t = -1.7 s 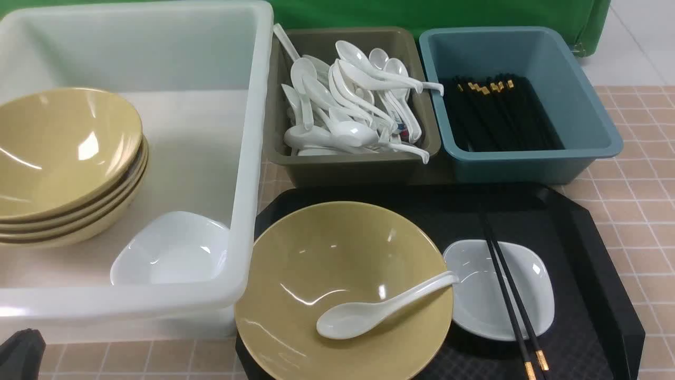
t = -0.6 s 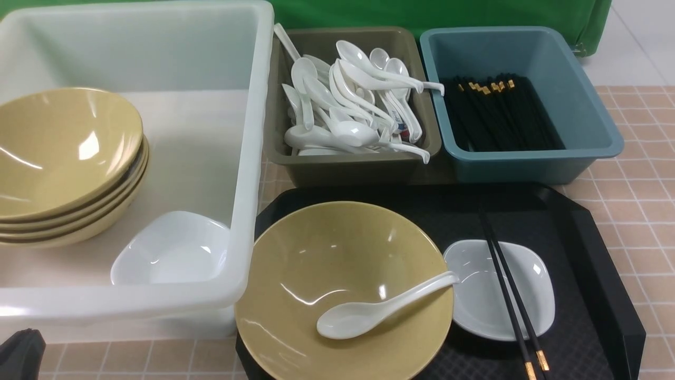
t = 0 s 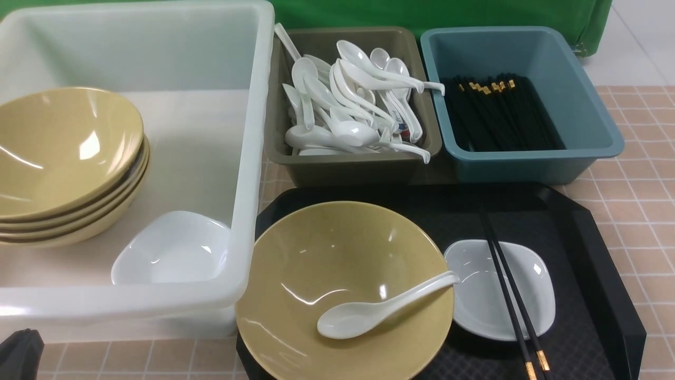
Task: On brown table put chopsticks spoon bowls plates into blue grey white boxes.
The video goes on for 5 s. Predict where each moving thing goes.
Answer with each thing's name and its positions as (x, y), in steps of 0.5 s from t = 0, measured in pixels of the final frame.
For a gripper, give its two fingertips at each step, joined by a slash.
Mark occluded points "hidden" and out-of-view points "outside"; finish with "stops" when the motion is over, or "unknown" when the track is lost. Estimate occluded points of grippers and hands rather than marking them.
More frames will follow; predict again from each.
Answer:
pair of black chopsticks: (513, 297) (513, 297) (513, 297) (513, 297) (513, 297) (513, 297) (513, 297) (511, 267) (509, 195) (506, 122) (507, 88)
robot's left gripper: (31, 343)/(31, 343) (27, 342)/(27, 342) (34, 330)/(35, 330) (28, 296)/(28, 296) (24, 233)/(25, 233) (133, 251)/(134, 251) (256, 266)/(256, 266) (256, 258)/(256, 258) (268, 215)/(268, 215) (344, 46)/(345, 47) (311, 51)/(311, 52)
robot's right gripper: outside outside outside outside outside (618, 285)/(621, 283) (508, 285)/(534, 271) (487, 303)/(518, 290) (505, 258)/(517, 252) (511, 40)/(523, 38) (494, 72)/(526, 67)

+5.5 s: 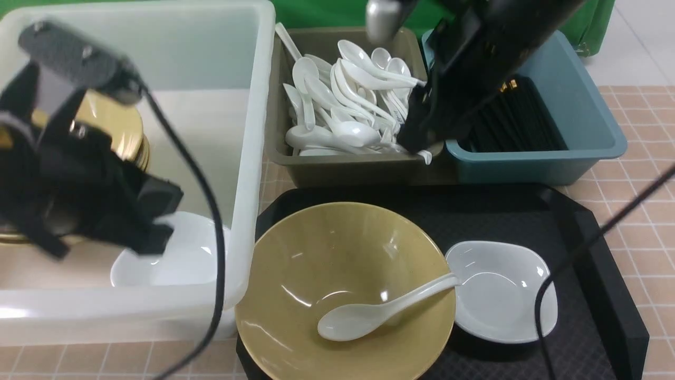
white soup spoon: (380, 309) (380, 309) (382, 311) (371, 212) (350, 46) (342, 88) (342, 88) hidden hidden (342, 88) (342, 88)
large tan bowl: (345, 292) (345, 292) (345, 292) (345, 292) (345, 292) (345, 292) (345, 292) (310, 214) (275, 136) (54, 92) (37, 140)
robot's left gripper: (173, 196)/(173, 196) (206, 211)/(206, 211) (209, 203)/(209, 204) (214, 170)/(214, 170) (223, 104)/(223, 104) (308, 131)/(316, 136) (323, 198)/(348, 231) (339, 245)/(343, 250) (266, 101)/(267, 102) outside outside
robot's right gripper: (405, 147)/(423, 116) (395, 306)/(384, 266) (401, 334)/(392, 301) (396, 212)/(395, 197) (353, 73)/(367, 64) (380, 36)/(418, 8) (452, 81)/(474, 60) (463, 102)/(473, 90) (389, 31)/(390, 28) (341, 61)/(342, 57) (341, 62)/(342, 57)

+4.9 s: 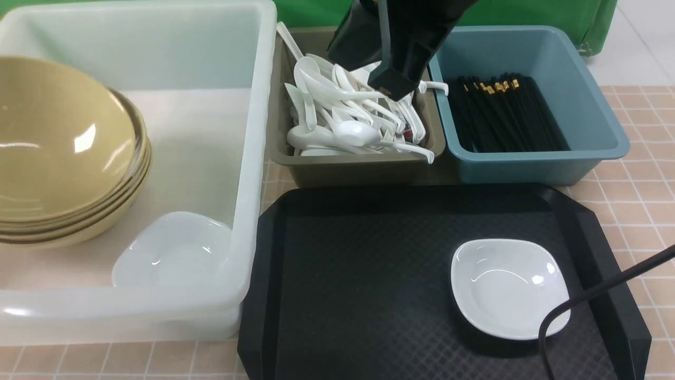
small white dish: (509, 288) (509, 288) (509, 288) (509, 288) (509, 288) (471, 274) (202, 126) (163, 224) (167, 233) (170, 243) (173, 250)
robot's left gripper: outside outside (268, 113)/(272, 114) (454, 222)/(459, 227) (446, 238)/(483, 263) (455, 240)/(455, 241) (159, 97)/(160, 97) (133, 190)/(134, 190) (139, 191)/(155, 207) (69, 109)/(100, 126) outside
robot's right gripper: (341, 62)/(342, 58) (366, 50)/(368, 46) (521, 117)/(524, 114) (659, 196)/(663, 193) (653, 187)/(658, 183) (610, 169)/(614, 165) (427, 127)/(429, 122) (411, 132)/(414, 127) (410, 132)/(413, 126) (456, 110)/(461, 103) (589, 163)/(595, 156)

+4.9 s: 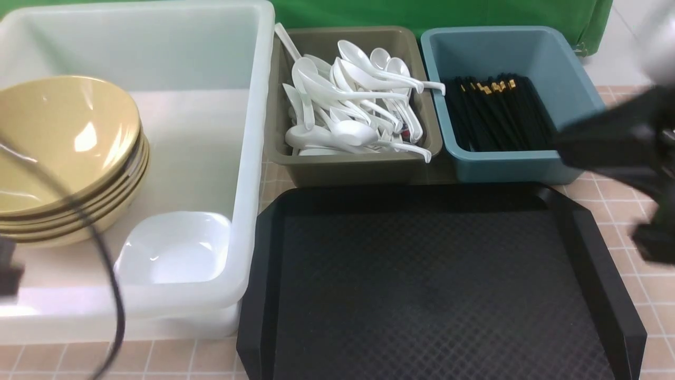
robot's left gripper: outside outside outside outside outside outside outside (13, 303)/(13, 303) (44, 341)/(44, 341) stops
robot's right gripper: (564, 151)/(569, 143) outside outside (674, 207)/outside outside outside stops

